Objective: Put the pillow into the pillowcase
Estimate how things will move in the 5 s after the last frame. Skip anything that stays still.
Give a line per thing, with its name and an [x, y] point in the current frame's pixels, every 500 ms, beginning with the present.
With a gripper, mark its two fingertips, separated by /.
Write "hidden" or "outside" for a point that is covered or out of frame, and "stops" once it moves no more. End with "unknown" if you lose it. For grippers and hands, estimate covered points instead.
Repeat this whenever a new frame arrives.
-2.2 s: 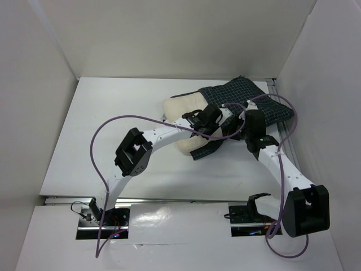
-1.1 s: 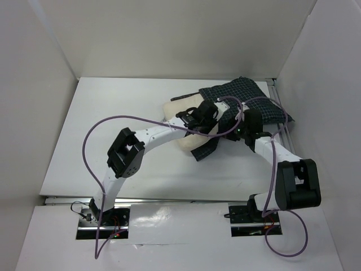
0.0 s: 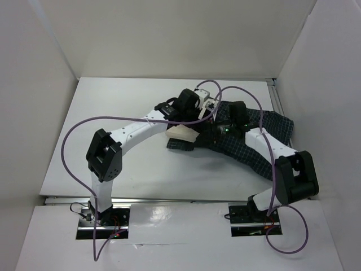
cream pillow: [213, 127] [212, 130] [212, 130] [212, 130] [211, 130] [202, 129] [197, 130] [194, 132] [194, 130] [193, 124] [187, 116]
dark checked pillowcase: [238, 134] [236, 140] [236, 140] [236, 139] [234, 137] [225, 128] [216, 126] [214, 127] [212, 124] [210, 120] [205, 110]
robot's left gripper: [188, 119]/[204, 128] [174, 103]/[191, 108] [186, 95]/[201, 100] [198, 103]/[202, 105] [204, 107]/[204, 107] [203, 109]/[203, 109] [169, 102]/[183, 106] [168, 112]/[176, 118] [180, 120]/[180, 120] [181, 98]/[181, 98] [176, 88]/[176, 88]
robot's right gripper: [192, 145]/[195, 139] [202, 119]/[218, 118] [211, 102]/[227, 105] [222, 105]/[222, 105] [213, 104]/[213, 104] [196, 97]/[196, 97] [192, 101]/[192, 101] [192, 101]/[192, 101] [191, 103]/[191, 103] [180, 97]/[180, 97] [173, 88]/[173, 88]

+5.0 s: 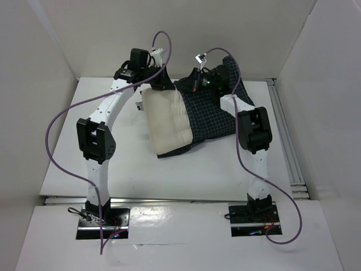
cream pillow: [187, 116] [194, 129] [190, 133] [189, 134] [189, 134] [189, 134] [189, 130] [216, 124] [227, 137] [226, 141] [226, 141]
dark checked pillowcase: [205, 110] [209, 115] [200, 120] [199, 119] [199, 119] [199, 119] [199, 117] [236, 126] [251, 150] [252, 154] [252, 153]
robot's left gripper: [176, 88]/[176, 88] [176, 107]/[176, 107] [170, 112]/[183, 114] [153, 130]/[168, 132] [190, 154]/[204, 167] [190, 154]/[205, 165] [194, 153]/[194, 153] [201, 128]/[201, 128] [206, 135]/[206, 135] [155, 110]/[174, 110] [143, 113]/[161, 111]
robot's right gripper: [173, 88]/[173, 88] [172, 100]/[172, 100] [166, 105]/[178, 102] [195, 128]/[212, 125] [211, 154]/[226, 154] [213, 158]/[224, 160] [210, 154]/[210, 154] [202, 147]/[202, 147] [196, 159]/[199, 156] [195, 135]/[210, 131] [198, 115]/[214, 119]

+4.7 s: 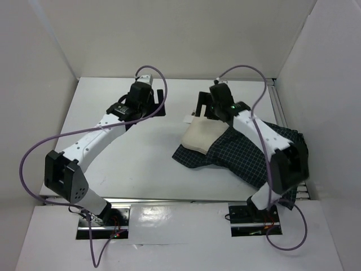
cream pillow: [226, 141] [227, 141] [215, 125] [205, 112] [206, 111] [208, 111] [211, 112] [200, 116] [189, 109] [188, 107] [181, 107]
dark checked pillowcase: [252, 154] [252, 153] [231, 139] [213, 127] [215, 128] [219, 129] [222, 130] [208, 129] [192, 109] [188, 103] [181, 102]
robot's left gripper: [146, 110]/[164, 109] [142, 114]/[160, 113] [145, 112]/[161, 110] [162, 120]/[175, 118] [173, 123]/[186, 120] [190, 116]/[195, 115] [192, 118]/[192, 118] [172, 106]/[172, 106] [151, 103]/[151, 103] [150, 109]/[150, 109] [138, 116]/[138, 116]
robot's right gripper: [197, 113]/[214, 116] [206, 120]/[208, 120] [186, 108]/[186, 108] [186, 94]/[186, 93] [187, 94]/[187, 94] [188, 93]/[189, 93] [192, 94]/[192, 94] [183, 104]/[184, 104] [178, 110]/[178, 110] [183, 109]/[183, 109] [176, 112]/[176, 112]

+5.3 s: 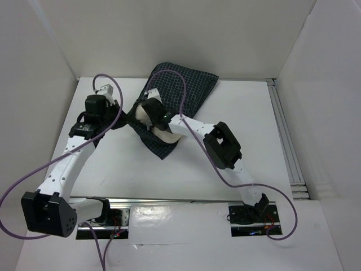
cream pillow: [168, 110] [167, 114] [170, 116] [168, 114] [161, 111] [160, 108] [168, 104] [171, 106] [179, 109] [186, 113] [182, 116]
dark checked pillowcase: [172, 103] [168, 107] [170, 109] [170, 107] [165, 105] [163, 105] [170, 108] [174, 111] [181, 118] [187, 122] [183, 121]
robot's left gripper: [129, 118]/[129, 118] [114, 110]/[132, 103] [157, 123]/[173, 125] [182, 135]/[197, 144] [171, 131]/[171, 131] [170, 116]/[170, 116] [178, 101]/[178, 101] [181, 106]/[181, 106] [193, 115]/[193, 115] [193, 125]/[193, 125] [195, 127]/[197, 127]
robot's right gripper: [160, 118]/[160, 118] [148, 127]/[162, 119] [190, 110]/[205, 109] [211, 121]/[224, 126] [209, 127]/[221, 131] [191, 137]/[201, 137] [182, 132]/[191, 131] [187, 121]/[187, 121] [198, 137]/[198, 137] [205, 139]/[205, 139] [210, 135]/[210, 135]

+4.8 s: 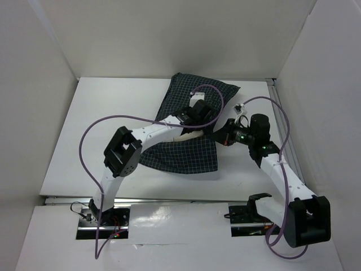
cream pillow: [188, 115] [173, 116] [172, 117] [175, 118] [182, 120] [182, 119] [179, 120] [177, 129] [178, 130] [182, 126] [187, 122]
dark checked pillowcase: [188, 123] [174, 119] [174, 119] [176, 120] [182, 122] [182, 122] [182, 121] [185, 134] [186, 133] [187, 129] [189, 125]
robot's left gripper: [196, 125]/[196, 125] [172, 133]/[190, 135] [143, 126]/[163, 125] [126, 143]/[140, 137] [143, 129]/[143, 129] [140, 117]/[140, 117] [137, 115]/[137, 115] [133, 103]/[133, 103] [136, 112]/[136, 112] [146, 122]/[146, 122] [148, 111]/[167, 108]
robot's right gripper: [209, 135]/[209, 135] [206, 129]/[213, 126] [200, 121]/[211, 117] [171, 112]/[182, 105] [186, 123]/[199, 119] [158, 120]/[169, 108] [151, 116]/[151, 116] [155, 121]/[155, 121] [153, 116]/[153, 116] [164, 113]/[164, 113] [157, 113]/[170, 116]

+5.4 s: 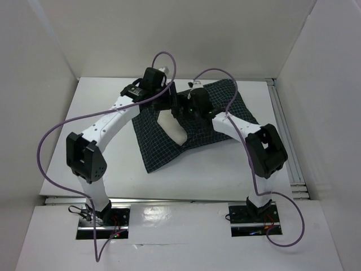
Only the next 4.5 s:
robot's left gripper: [167, 108]/[178, 106] [180, 112]/[188, 111] [156, 101]/[158, 101] [153, 97]/[159, 97] [152, 108]/[160, 108] [154, 108]/[161, 109] [159, 109]/[159, 109] [172, 93]/[172, 93] [159, 107]/[176, 108] [143, 118]/[161, 117]
robot's right gripper: [172, 111]/[188, 111] [186, 117]/[199, 117] [195, 103]/[209, 105] [193, 105]/[207, 107] [194, 107]/[208, 110] [194, 110]/[208, 113] [193, 111]/[208, 114] [193, 115]/[207, 117] [192, 114]/[207, 114] [170, 131]/[183, 126]

